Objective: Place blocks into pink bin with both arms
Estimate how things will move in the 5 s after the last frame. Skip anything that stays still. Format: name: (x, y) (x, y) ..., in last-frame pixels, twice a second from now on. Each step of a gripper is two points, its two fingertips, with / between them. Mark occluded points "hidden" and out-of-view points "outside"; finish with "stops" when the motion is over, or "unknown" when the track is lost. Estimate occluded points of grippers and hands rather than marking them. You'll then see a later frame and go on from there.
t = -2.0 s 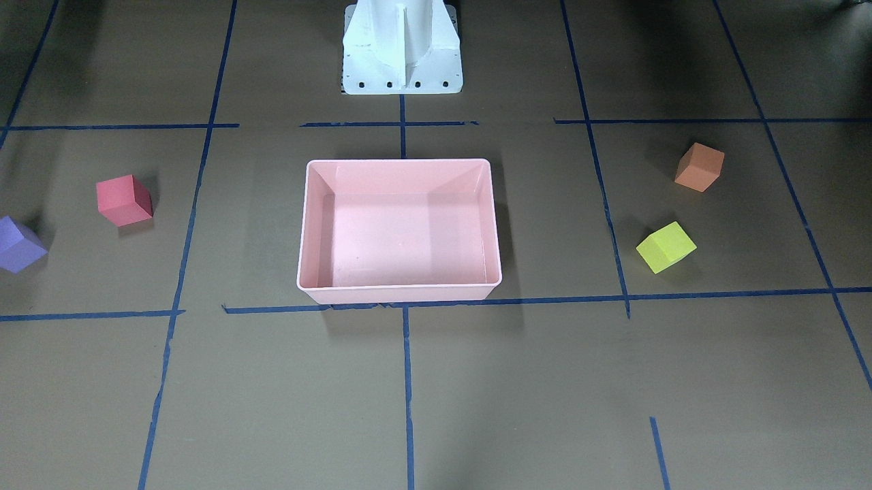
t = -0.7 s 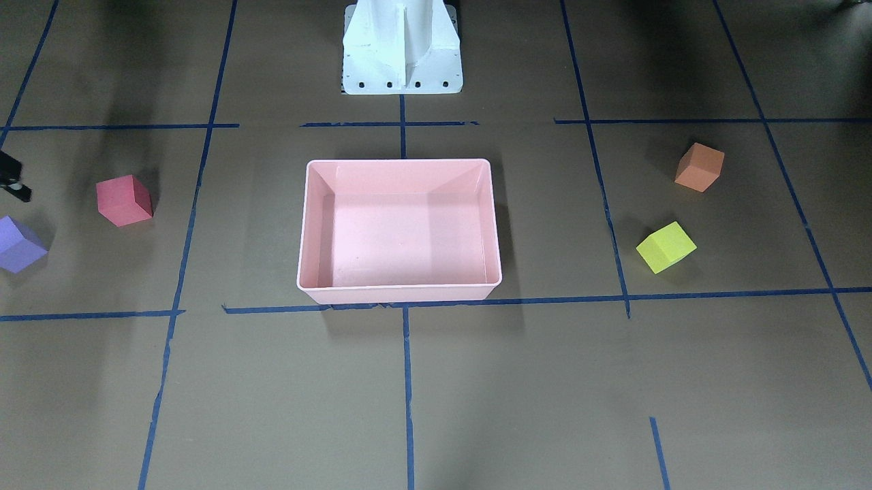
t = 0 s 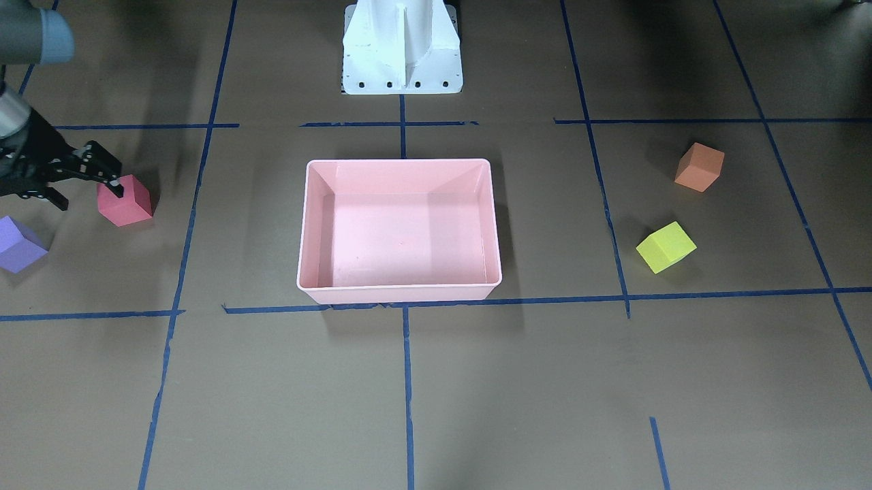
red block: (124, 200) (124, 200) (140, 200) (189, 201) (238, 202) (300, 219) (368, 242) stops
robot's left gripper: outside outside outside outside outside outside outside outside/(857, 164) (802, 188)/(753, 187) (730, 195)/(689, 209) (704, 215)/(664, 231)
robot's right gripper: (125, 194)/(73, 207) (143, 196)/(93, 207) (148, 199)/(104, 208) (165, 196)/(132, 206) (240, 201)/(206, 209) (350, 195)/(312, 197) (379, 197)/(323, 198) (300, 220)/(239, 226) (157, 249)/(88, 266) outside outside

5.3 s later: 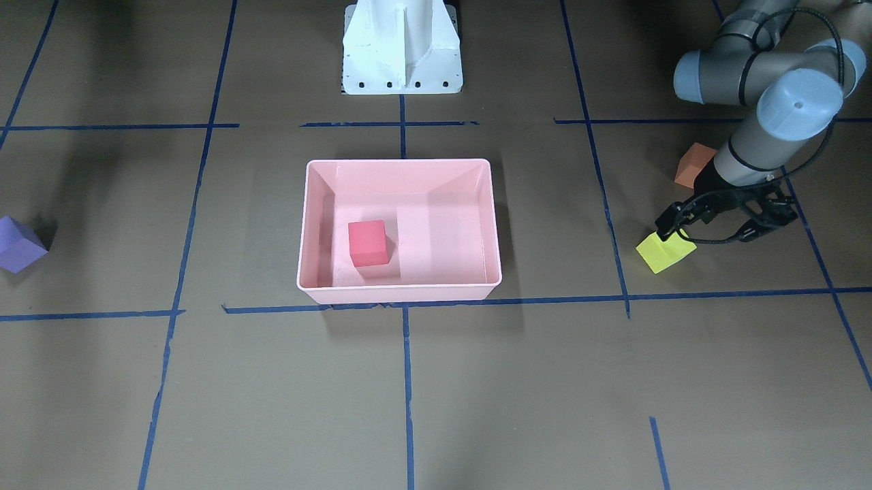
yellow block: (666, 248) (666, 248) (666, 248) (655, 250) (623, 257) (590, 263) (546, 267) (497, 268) (447, 270) (431, 271) (431, 271)
robot's left gripper: (701, 227)/(662, 243) (699, 233)/(660, 250) (692, 237)/(653, 252) (675, 242)/(650, 251) (645, 256)/(618, 263) (590, 261)/(561, 265) (500, 233)/(468, 234) (484, 218)/(430, 219) (483, 217)/(429, 218) (485, 216)/(431, 218) (492, 218)/(438, 219)
robot's right gripper: outside outside outside outside outside outside outside outside (3, 243)/outside (21, 230)/outside (23, 236)/outside

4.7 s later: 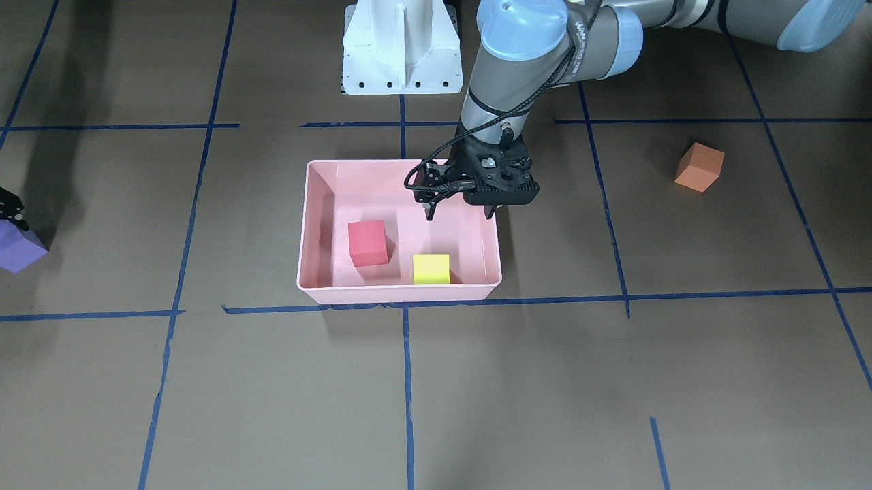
purple block: (18, 245) (35, 241) (53, 238) (71, 234) (186, 197) (282, 178) (339, 195) (395, 211) (414, 217) stops
robot's left gripper: (485, 216)/(431, 218) (510, 223)/(457, 222) (631, 244)/(574, 230) (766, 223)/(708, 202) (823, 185)/(772, 162) (824, 176)/(774, 154) (800, 175)/(751, 155) (766, 170)/(720, 148) (755, 164)/(710, 143) (738, 165)/(693, 147) (735, 166)/(691, 148)
robot's right gripper: (23, 230)/outside (25, 237)/outside (38, 239)/(3, 258) (90, 222)/(50, 236) (211, 185)/(171, 193) (336, 156)/(298, 159) (417, 162)/(382, 160) (428, 164)/(376, 162) (386, 166)/(331, 168) (357, 167)/(301, 170) (351, 167)/(295, 171)

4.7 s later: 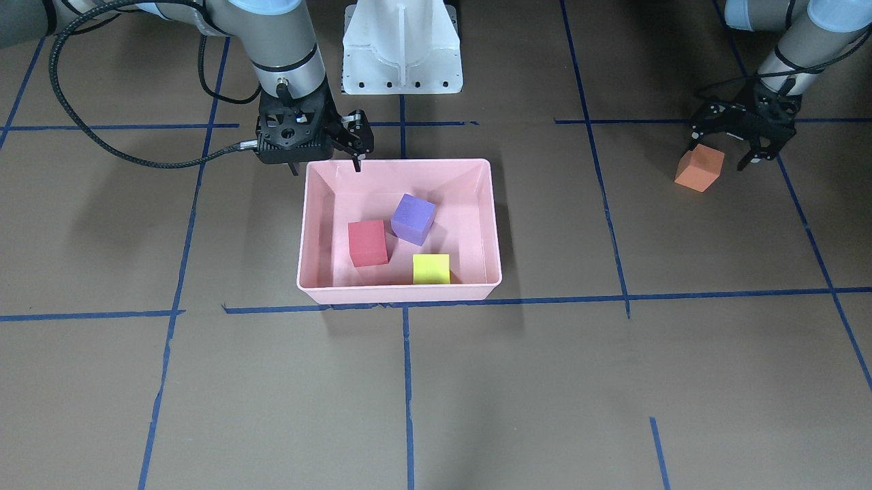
orange block: (699, 166) (699, 166) (699, 166) (696, 167) (680, 166) (630, 164) (543, 174) (492, 211) (458, 235) stops
robot's left gripper: (736, 164)/(691, 147) (735, 167)/(691, 150) (732, 170)/(689, 154) (715, 176)/(675, 160) (693, 168)/(668, 157) (649, 176)/(620, 165) (546, 169)/(510, 162) (498, 195)/(451, 190) (563, 213)/(503, 202) (726, 240)/(663, 220) outside/(836, 182)
robot's right gripper: (354, 167)/(298, 171) (351, 167)/(295, 171) (345, 167)/(289, 170) (339, 166)/(283, 169) (325, 169)/(268, 174) (223, 199)/(160, 213) (64, 201)/outside outside outside outside outside

